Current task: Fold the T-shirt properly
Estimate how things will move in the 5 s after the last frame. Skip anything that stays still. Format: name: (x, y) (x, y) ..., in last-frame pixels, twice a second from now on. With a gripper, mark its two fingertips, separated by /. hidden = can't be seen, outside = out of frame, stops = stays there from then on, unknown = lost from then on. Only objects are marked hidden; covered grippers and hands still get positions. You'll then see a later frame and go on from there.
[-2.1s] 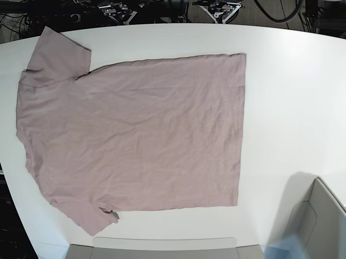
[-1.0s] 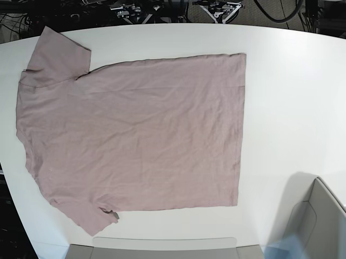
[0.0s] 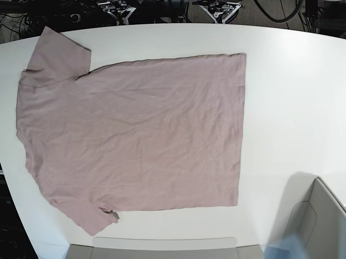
robot's left gripper: (211, 8)/(211, 8) (224, 4)/(224, 4) (224, 4)/(224, 4) (224, 1)/(224, 1) (231, 12)/(231, 12) (233, 16)/(233, 16) (243, 3)/(243, 3) outside (281, 7)/(281, 7) (268, 76)/(268, 76) (236, 68)/(230, 65)
robot's right gripper: (125, 9)/(125, 9) (100, 5)/(100, 5) (101, 2)/(100, 2) (113, 12)/(113, 12) outside outside outside outside (74, 8)/(74, 8) (72, 86)/(71, 86) (43, 77)/(33, 74)

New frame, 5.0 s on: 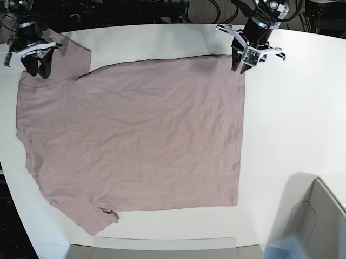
dusty pink T-shirt: (128, 133) (128, 133) (128, 133) (128, 133) (128, 133) (128, 133) (128, 133) (148, 117) (151, 125) (152, 135) (153, 141)
robot's left gripper: (236, 68)/(230, 65) (235, 71)/(230, 68) (235, 71)/(230, 68) (234, 73)/(228, 71) (257, 74)/(250, 75) (241, 58)/(235, 59) (230, 60)/(229, 60) (264, 45)/(264, 45) (269, 68)/(268, 68) (269, 93)/(269, 93) (265, 112)/(265, 112)
robot's right gripper: (43, 77)/(33, 74) (35, 57)/(27, 54) (34, 57)/(28, 53) (53, 59)/(48, 55) (53, 58)/(49, 54) (53, 58)/(49, 54) (57, 56)/(57, 56) (59, 44)/(59, 44) (50, 65)/(50, 65) (50, 97)/(49, 97) (56, 123)/(55, 123)

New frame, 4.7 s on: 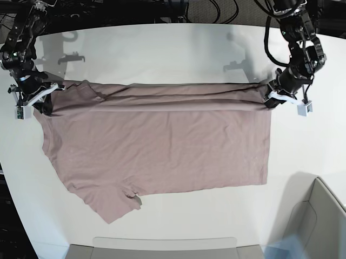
dusty pink T-shirt: (152, 139) (154, 141) (153, 145) (153, 145) (153, 145) (154, 141) (159, 124) (169, 100) (173, 92) stops
robot's left gripper: (266, 102)/(265, 103) (265, 120)/(264, 120) (265, 128)/(264, 128) (271, 137)/(269, 138) (252, 127)/(252, 127) (243, 121)/(243, 121) (255, 81)/(255, 81) (269, 50)/(269, 50) (271, 46)/(271, 46) (284, 55)/(284, 55) (281, 66)/(281, 66)
robot's right gripper: (49, 113)/(48, 113) (60, 130)/(59, 130) (59, 142)/(58, 142) (61, 148)/(50, 147) (54, 137)/(54, 137) (62, 122)/(62, 122) (67, 91)/(67, 91) (73, 63)/(73, 63) (73, 67)/(73, 67) (51, 85)/(51, 85) (83, 144)/(83, 144)

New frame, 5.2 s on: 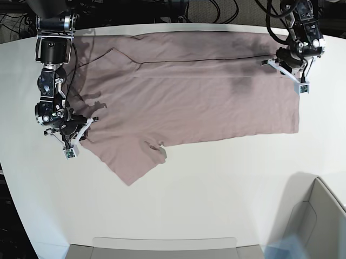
dusty pink T-shirt: (173, 91) (172, 90) (172, 89) (174, 89) (176, 89) (176, 89) (176, 89) (176, 89) (177, 91) (177, 86) (176, 79)
robot's left gripper: (281, 67)/(281, 67) (282, 77)/(282, 77) (281, 73)/(281, 73) (282, 82)/(282, 82) (292, 129)/(288, 130) (291, 131)/(287, 132) (282, 128)/(278, 129) (277, 126)/(277, 126) (288, 134)/(287, 134) (297, 120)/(297, 120) (301, 106)/(301, 106)
robot's right gripper: (82, 135)/(82, 136) (74, 122)/(71, 123) (82, 162)/(70, 165) (103, 153)/(93, 156) (104, 151)/(93, 154) (103, 151)/(92, 154) (103, 151)/(92, 154) (101, 153)/(100, 153) (101, 155)/(101, 156) (88, 149)/(87, 149) (82, 127)/(82, 128)

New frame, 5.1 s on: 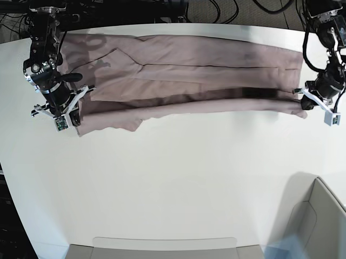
dusty pink T-shirt: (176, 77) (170, 73) (168, 71) (168, 70) (168, 70) (168, 70) (172, 72) (190, 72) (191, 71) (196, 70) (196, 70)
robot's left gripper: (301, 103)/(300, 103) (299, 84)/(299, 84) (298, 71)/(298, 71) (298, 73)/(293, 72) (296, 76)/(290, 75) (282, 63)/(278, 62) (297, 70)/(296, 70) (323, 81)/(322, 81) (314, 73)/(313, 73) (324, 76)/(321, 76) (321, 73)/(315, 72)
robot's right gripper: (77, 124)/(77, 124) (65, 106)/(65, 106) (65, 82)/(64, 82) (76, 77)/(63, 82) (83, 74)/(70, 79) (84, 76)/(70, 81) (84, 77)/(70, 81) (86, 75)/(72, 80) (87, 76)/(73, 80) (87, 78)/(73, 82) (86, 81)/(73, 85)

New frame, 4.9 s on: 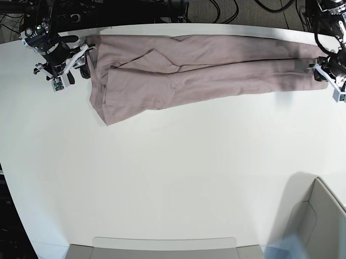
dusty pink T-shirt: (196, 70) (196, 70) (196, 70) (196, 70) (195, 70) (195, 70) (195, 71) (199, 73) (196, 73) (189, 74) (182, 74)
robot's left gripper: (321, 74)/(315, 73) (314, 74)/(309, 73) (318, 74)/(312, 75) (328, 70)/(321, 72) (330, 67)/(323, 68) (315, 63)/(308, 64) (302, 66)/(301, 66) (322, 82)/(321, 82) (295, 81)/(293, 80) (232, 76)/(230, 75) (227, 74)/(221, 72)
robot's right gripper: (87, 78)/(73, 82) (85, 82)/(71, 87) (83, 82)/(70, 87) (83, 83)/(69, 88) (81, 82)/(67, 87) (79, 83)/(66, 88) (79, 83)/(66, 88) (79, 84)/(66, 89) (80, 84)/(67, 89) (81, 84)/(67, 89) (83, 81)/(69, 86)

